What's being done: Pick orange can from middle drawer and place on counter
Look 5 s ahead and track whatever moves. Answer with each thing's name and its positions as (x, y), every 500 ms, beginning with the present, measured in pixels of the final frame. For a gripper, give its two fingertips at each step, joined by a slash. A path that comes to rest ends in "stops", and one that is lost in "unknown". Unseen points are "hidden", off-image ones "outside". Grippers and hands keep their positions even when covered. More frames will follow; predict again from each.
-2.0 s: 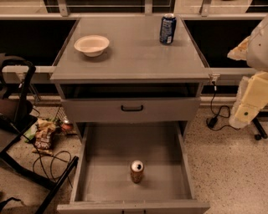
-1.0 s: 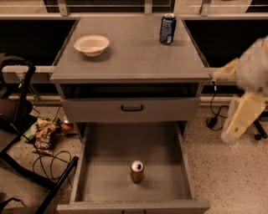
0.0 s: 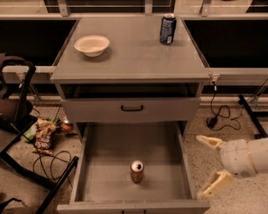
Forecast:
robot gripper with cream fingers: (196, 138)/(200, 196) (184, 146)/(184, 199) (178, 143)/(177, 195) (166, 138)/(163, 185) (159, 138)/(154, 182) (152, 139)/(147, 181) (142, 141)/(137, 182) (136, 145)/(132, 185) (133, 154)/(130, 184) (130, 161)/(128, 180) (129, 162)/(128, 177)

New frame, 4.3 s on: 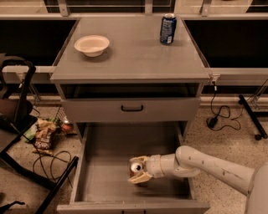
orange can: (137, 172) (136, 172) (142, 168) (156, 144) (163, 115) (165, 83) (167, 52) (164, 51) (156, 52) (152, 53) (152, 53)
robot gripper with cream fingers: (130, 161)/(129, 181) (130, 162)/(128, 178) (136, 158)/(134, 173) (148, 133)/(147, 150) (154, 103)/(152, 118) (157, 70)/(154, 83) (160, 38)/(155, 47) (158, 38)/(153, 46) (152, 40)/(146, 48) (148, 41)/(142, 49) (148, 41)/(142, 49)

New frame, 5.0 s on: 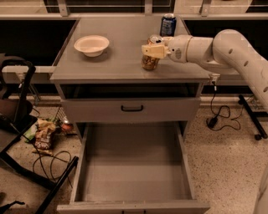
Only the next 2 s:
robot gripper with cream fingers: (148, 41)/(142, 49) (159, 38)/(139, 55) (164, 36)/(139, 57) (170, 32)/(145, 54) (187, 19)/(162, 47)

